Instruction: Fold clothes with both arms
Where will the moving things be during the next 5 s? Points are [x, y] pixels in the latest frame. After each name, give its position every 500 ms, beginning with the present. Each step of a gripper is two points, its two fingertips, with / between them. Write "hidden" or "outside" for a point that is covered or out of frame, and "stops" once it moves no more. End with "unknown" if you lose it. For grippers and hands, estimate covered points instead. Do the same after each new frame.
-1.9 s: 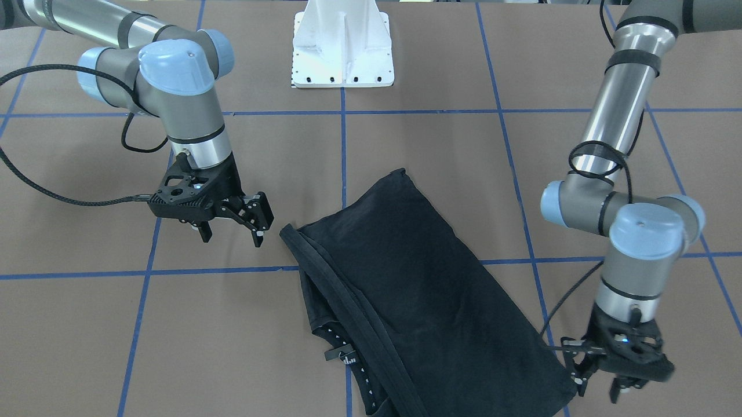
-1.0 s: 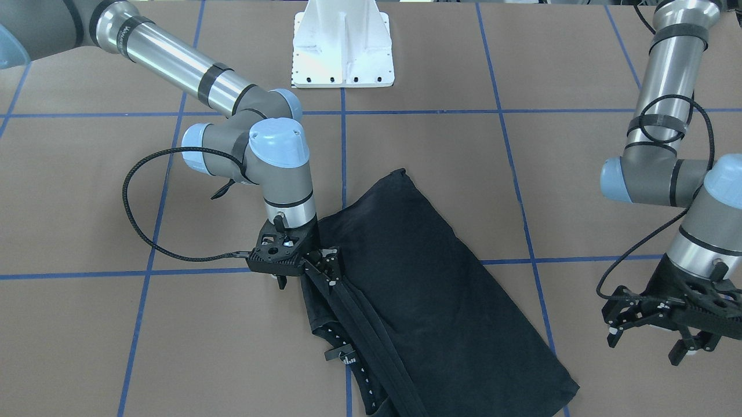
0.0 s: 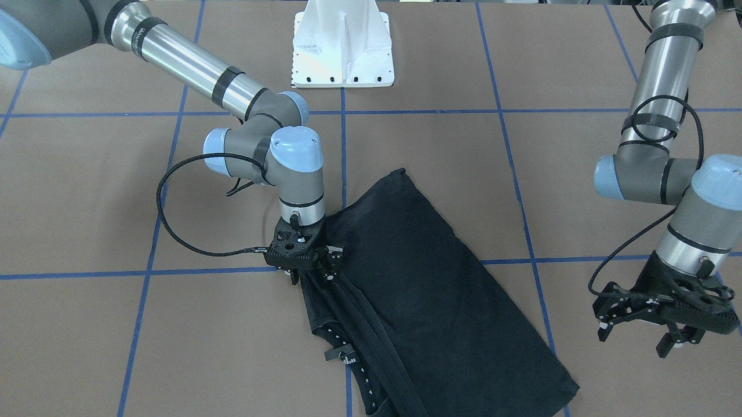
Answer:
black garment: [421, 316] [421, 316] [420, 316] [412, 305] [404, 295] [389, 283] [369, 269] [349, 255] stops
robot's left gripper: [657, 353]/[602, 338] [657, 353]/[602, 338] [656, 353]/[602, 338] [656, 350]/[602, 335] [646, 344]/[594, 330] [644, 344]/[592, 329] [642, 344]/[590, 329] [638, 342]/[586, 326] [637, 340]/[585, 325] [629, 338]/[578, 322] [616, 334]/[567, 318]
robot's right gripper: [325, 286]/[296, 282] [324, 286]/[297, 283] [323, 284]/[306, 282] [318, 281]/[316, 281] [310, 252]/[308, 252] [294, 181]/[293, 181] [269, 165]/[267, 165] [288, 174]/[262, 173] [320, 206]/[278, 202] [305, 207]/[265, 204] [300, 206]/[260, 203]

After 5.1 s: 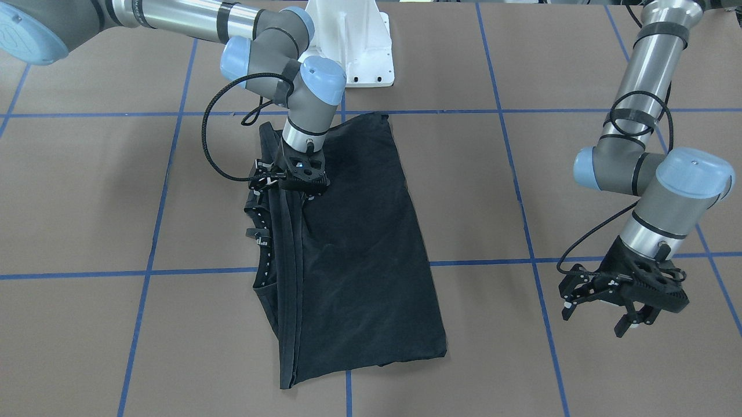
robot's left gripper: [615, 333]/[566, 317] [613, 333]/[564, 317] [612, 333]/[564, 317] [609, 332]/[561, 316] [608, 332]/[560, 316] [607, 331]/[559, 316] [606, 331]/[558, 315] [603, 330]/[555, 313] [600, 327]/[552, 308] [603, 320]/[555, 298] [605, 315]/[558, 294]
robot's right gripper: [300, 206]/[261, 203] [302, 203]/[263, 200] [299, 202]/[260, 199] [290, 202]/[251, 198] [263, 204]/[222, 199] [229, 202]/[187, 197] [241, 198]/[195, 194] [285, 230]/[238, 229] [298, 262]/[253, 261] [296, 266]/[252, 264] [299, 261]/[257, 258]

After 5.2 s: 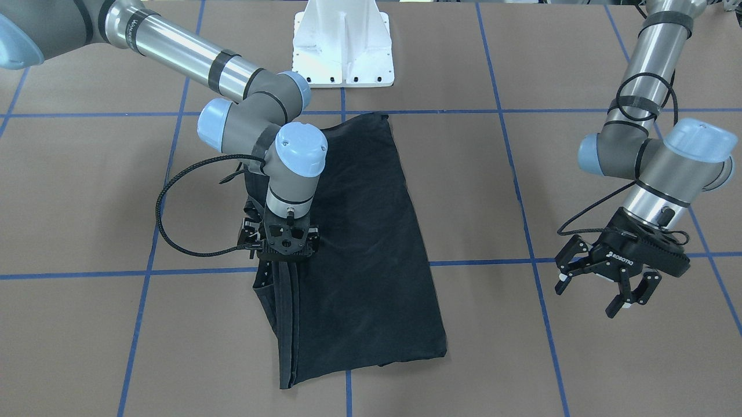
robot's left gripper: [606, 314]/[559, 293] [605, 314]/[558, 293] [602, 311]/[556, 290] [579, 295]/[534, 276] [483, 204]/[443, 190] [424, 141]/[389, 132] [418, 128]/[386, 122] [403, 119]/[376, 114] [392, 120]/[375, 117] [388, 121]/[378, 119] [385, 120]/[377, 118]
robot's right gripper: [295, 259]/[253, 256] [260, 263]/[216, 262] [216, 264]/[167, 264] [217, 240]/[165, 243] [183, 193]/[133, 201] [160, 172]/[116, 184] stops

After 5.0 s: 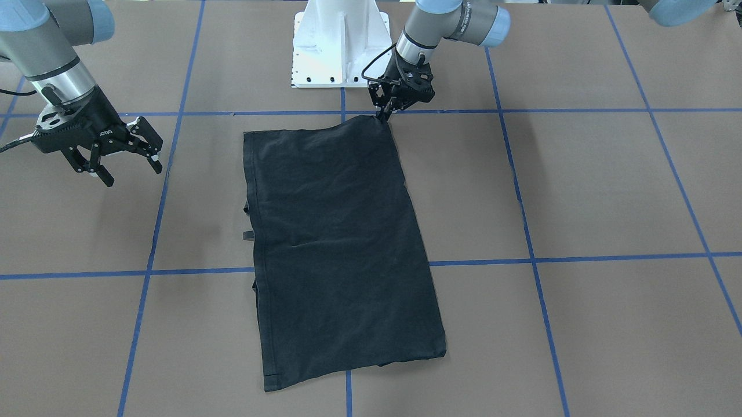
robot's left gripper: [386, 120]/[377, 118] [385, 115]/[384, 115] [401, 105]/[401, 105] stops
robot's right gripper: [160, 173]/[115, 185] [162, 173]/[117, 185] [216, 171]/[178, 176] [277, 161]/[247, 156] [304, 160]/[278, 152] [305, 163]/[281, 156] [302, 162]/[277, 154] [299, 164]/[278, 157] [297, 163]/[281, 158] stops

